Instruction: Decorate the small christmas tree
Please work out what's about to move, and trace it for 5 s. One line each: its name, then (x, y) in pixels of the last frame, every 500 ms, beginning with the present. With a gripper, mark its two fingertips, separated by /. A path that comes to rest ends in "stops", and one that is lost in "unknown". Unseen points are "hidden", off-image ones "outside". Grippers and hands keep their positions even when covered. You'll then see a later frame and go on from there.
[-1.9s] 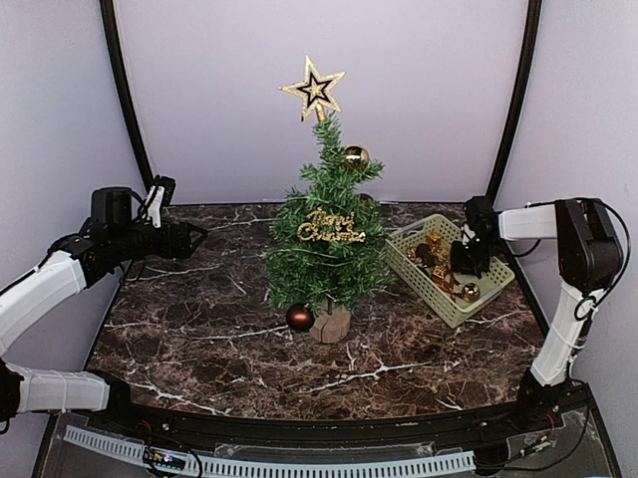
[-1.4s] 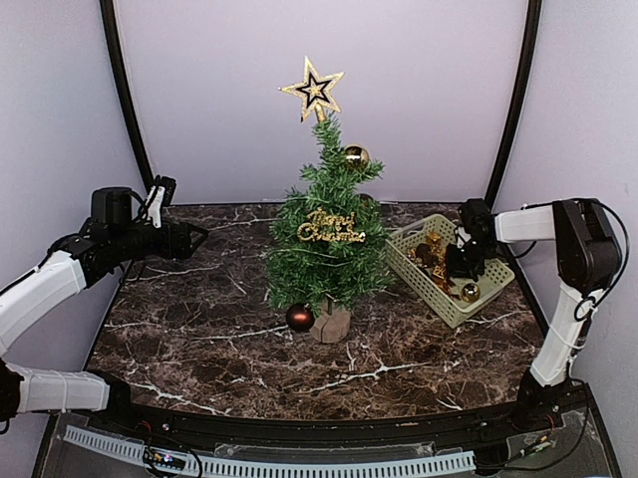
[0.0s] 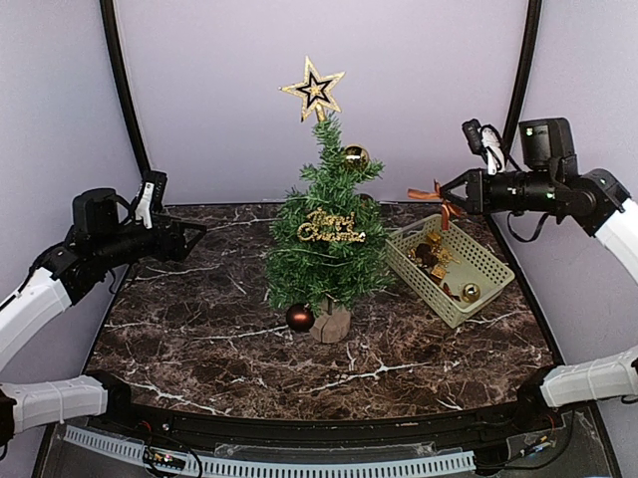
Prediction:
orange ribbon bow: (438, 200) (390, 195) (321, 165) (307, 165) (309, 166) (310, 169) (311, 175) (316, 179) (321, 177) stops
robot's left gripper: (182, 222)/(206, 230) (190, 224)/(213, 233) (188, 222)/(211, 232) (186, 222)/(209, 231) (184, 221)/(207, 230) (185, 223)/(208, 232) (185, 223)/(208, 232) (185, 224)/(208, 233) (186, 226)/(209, 234) (204, 261)/(224, 261) (244, 321)/(262, 316)
robot's right gripper: (442, 192)/(442, 192) (392, 182)/(392, 182) (326, 150)/(326, 150) (313, 159)/(313, 159) (320, 160)/(320, 160) (321, 161)/(321, 161) (317, 171)/(322, 169) (320, 163)/(336, 161) (351, 157)/(374, 155) (440, 190)/(457, 195) (407, 287)/(421, 295)

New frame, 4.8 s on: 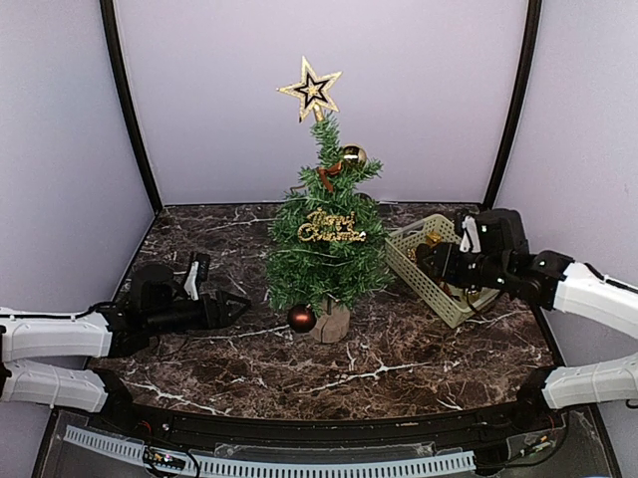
orange ribbon bow: (322, 176) (322, 176) (322, 176) (322, 175) (327, 173) (334, 173) stops
robot's left gripper: (231, 307)/(249, 303) (262, 321)/(279, 314) (288, 310)/(301, 303) (304, 309)/(313, 305) (308, 315)/(315, 313) (317, 327)/(324, 325) (298, 313)/(310, 311) (248, 291)/(268, 287) (193, 225)/(215, 220) (178, 228)/(200, 226) (180, 232)/(201, 229)
robot's right gripper: (419, 258)/(434, 265) (378, 292)/(393, 301) (351, 309)/(364, 318) (339, 311)/(347, 316) (338, 297)/(346, 302) (332, 290)/(340, 293) (344, 283)/(357, 287) (404, 255)/(425, 261) (439, 235)/(457, 241) (426, 239)/(439, 240) (426, 247)/(436, 245)

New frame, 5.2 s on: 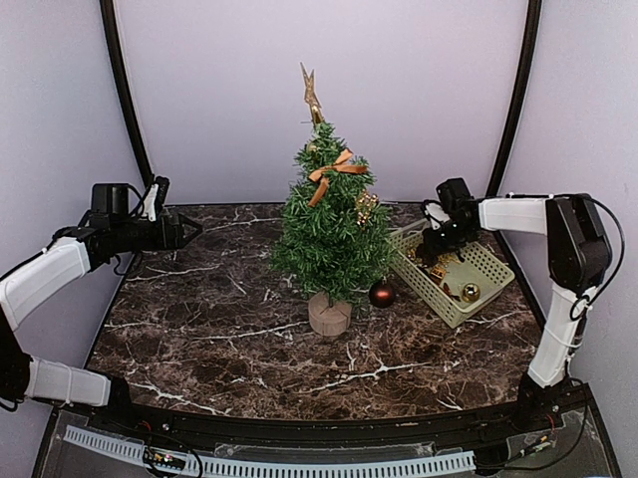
brown pine cone: (424, 252) (424, 252) (430, 241) (430, 233) (414, 256) (391, 297) (370, 314) (351, 320) (331, 326) (319, 327) (314, 323)
robot's left gripper: (181, 231)/(201, 229) (181, 231)/(200, 228) (182, 233)/(201, 230) (190, 231)/(205, 232) (227, 253)/(237, 268) (272, 294)/(282, 319) (313, 310)/(325, 349) (322, 308)/(327, 356) (321, 304)/(328, 352) (326, 313)/(331, 349) (327, 317)/(330, 341)
robot's right gripper: (425, 251)/(433, 249) (429, 252)/(430, 252) (436, 232)/(436, 232) (443, 218)/(443, 218) (422, 226)/(422, 226) (403, 272)/(403, 272) (364, 302)/(364, 302) (328, 316)/(329, 316) (319, 315)/(319, 315) stops

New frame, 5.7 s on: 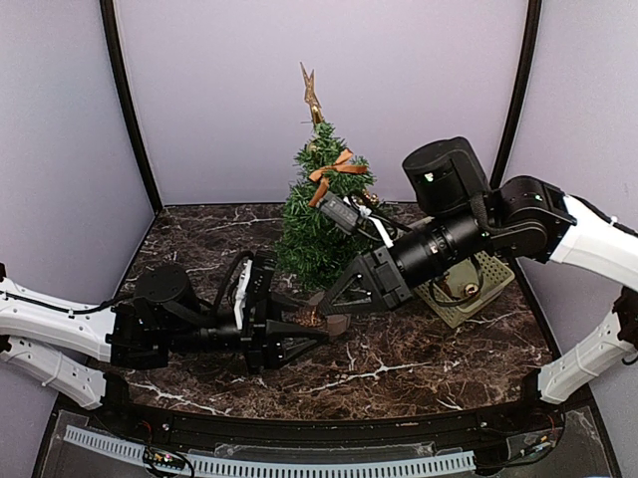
brown pine cone: (308, 318) (309, 319) (307, 320) (306, 321) (306, 329) (306, 331) (306, 322) (304, 309) (300, 294) (298, 283) (297, 280)
robot's left gripper: (325, 319)/(328, 337) (322, 321)/(326, 337) (318, 323)/(323, 337) (317, 323)/(323, 338) (318, 328)/(323, 342) (318, 341)/(322, 356) (316, 324)/(322, 336) (311, 315)/(316, 325) (305, 301)/(311, 309) (305, 289)/(311, 296) (302, 286)/(308, 291)
robot's right gripper: (321, 310)/(323, 309) (338, 285)/(353, 276) (323, 289)/(332, 284) (317, 295)/(323, 292) (320, 297)/(320, 297) (324, 304)/(324, 304) (325, 294)/(325, 294) (319, 282)/(319, 282) (314, 266)/(314, 266) (308, 259)/(308, 259) (311, 251)/(311, 251)

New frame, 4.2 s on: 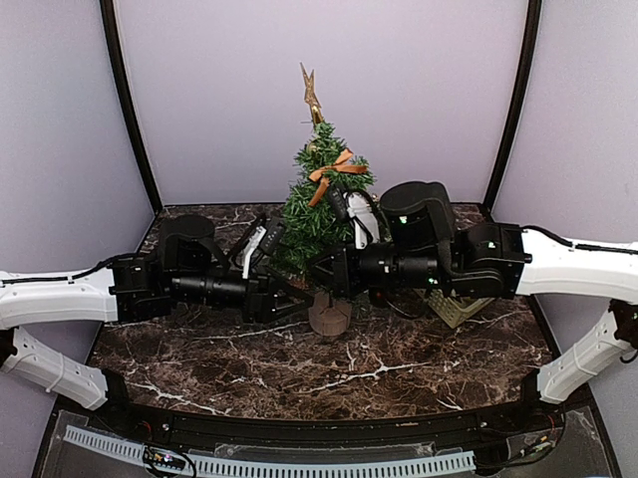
brown pine cone: (298, 286) (297, 281) (296, 279) (297, 276) (299, 273) (302, 273) (305, 275) (309, 276) stops
robot's left gripper: (306, 294)/(312, 302) (304, 287)/(310, 294) (303, 287)/(309, 292) (303, 286)/(309, 291) (305, 281)/(311, 285) (308, 282)/(313, 285) (311, 285)/(316, 288) (314, 287)/(319, 290) stops
robot's right gripper: (309, 264)/(309, 264) (309, 255)/(309, 255) (310, 247)/(310, 247) (308, 249)/(308, 249) (308, 247)/(308, 247) (313, 250)/(313, 250) (314, 250)/(315, 250) stops

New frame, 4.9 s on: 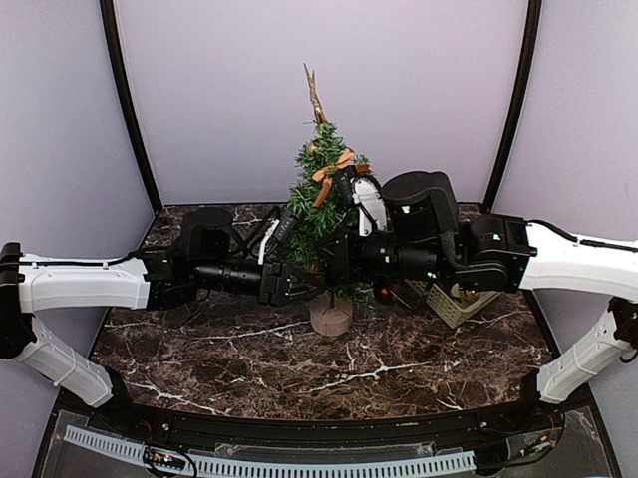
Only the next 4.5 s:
robot's left gripper: (317, 285)/(322, 288) (319, 283)/(323, 286) (322, 286)/(327, 288) (323, 284)/(328, 287) (311, 283)/(320, 289) (295, 290)/(304, 299) (269, 272)/(282, 281) (249, 253)/(272, 260) (233, 240)/(256, 238) (161, 238)/(183, 229)
robot's right gripper: (317, 246)/(317, 246) (326, 246)/(326, 246) (331, 246)/(331, 246) (329, 249)/(330, 249) (330, 249)/(330, 249) (319, 256)/(332, 254) (317, 253)/(347, 244) (386, 211)/(423, 210) (438, 223)/(471, 234) (480, 221)/(510, 234)

